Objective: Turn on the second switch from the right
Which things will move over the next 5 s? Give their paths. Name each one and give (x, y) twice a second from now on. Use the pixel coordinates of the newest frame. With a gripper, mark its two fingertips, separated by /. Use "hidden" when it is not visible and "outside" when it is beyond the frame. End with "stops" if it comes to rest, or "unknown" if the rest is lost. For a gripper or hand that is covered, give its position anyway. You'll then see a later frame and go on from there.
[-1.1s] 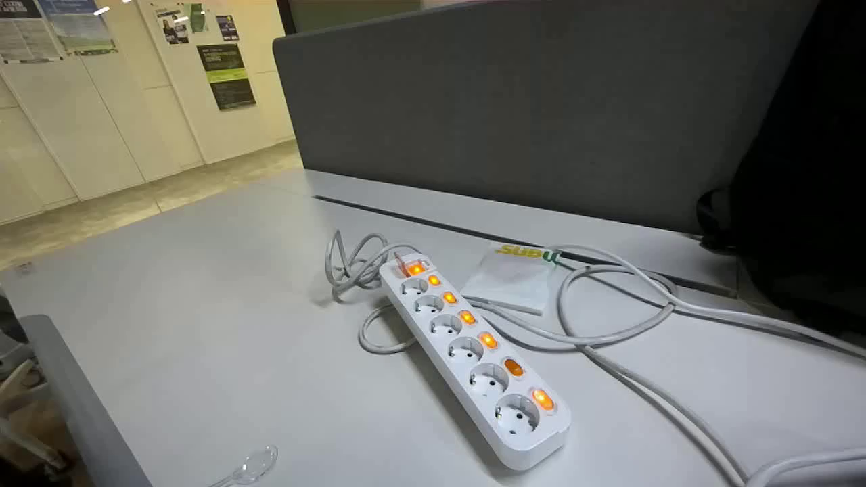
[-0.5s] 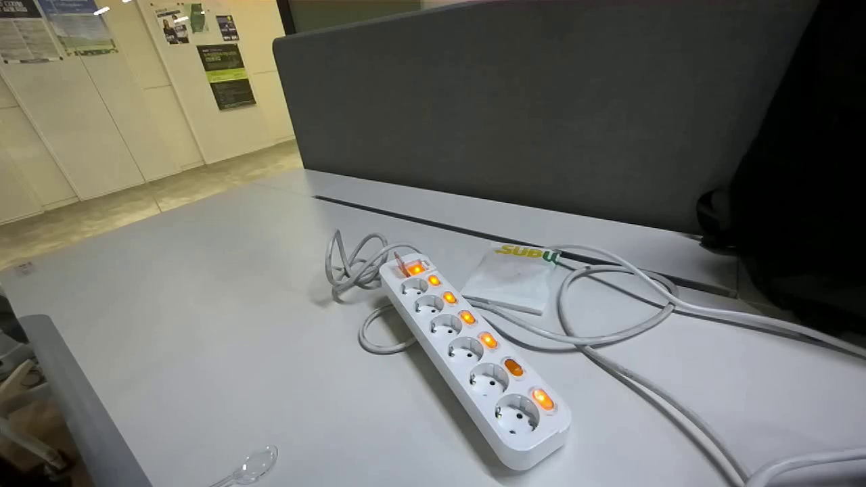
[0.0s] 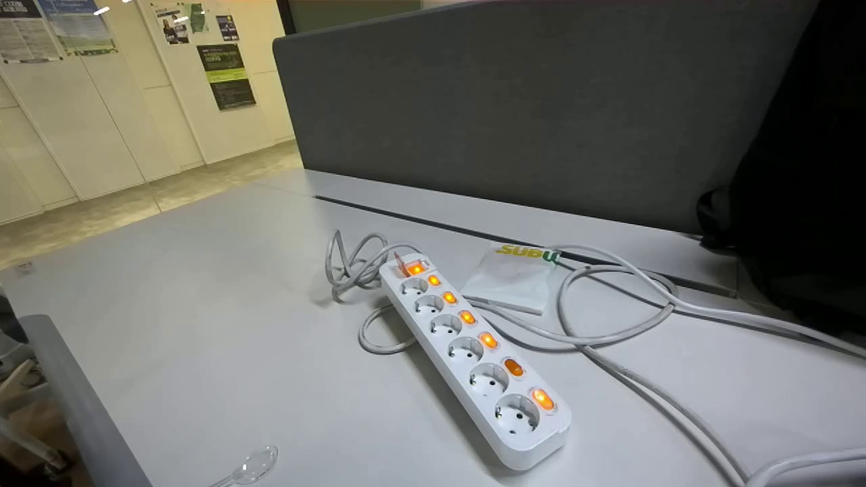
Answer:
robot gripper: outside outside (317, 104)/(348, 106) (350, 230)/(359, 232) (384, 249)/(391, 250) (394, 262)/(401, 263) (453, 331)/(463, 334) (505, 357)/(515, 360) (516, 361)/(525, 363) stops

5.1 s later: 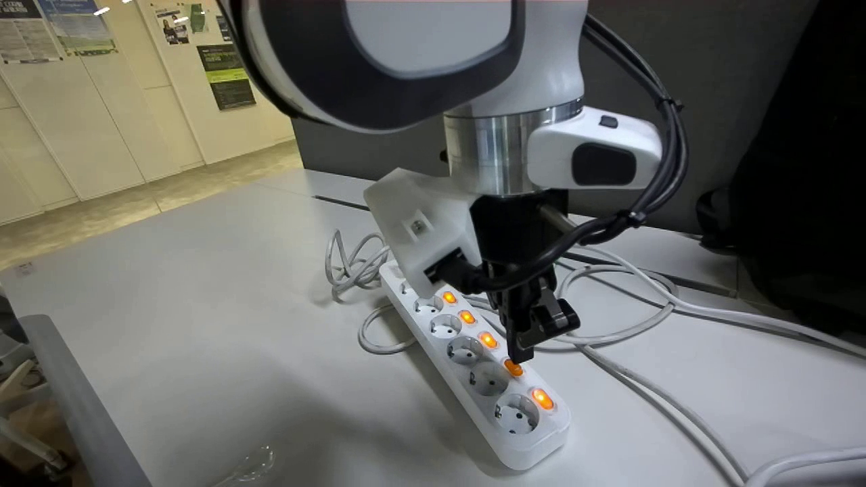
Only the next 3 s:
robot gripper: (516, 356)/(524, 358) (514, 361)/(523, 364) (515, 365)/(523, 367) (516, 367)/(524, 370) (517, 370)/(525, 372) (517, 373)/(525, 376) (516, 377)/(522, 381)

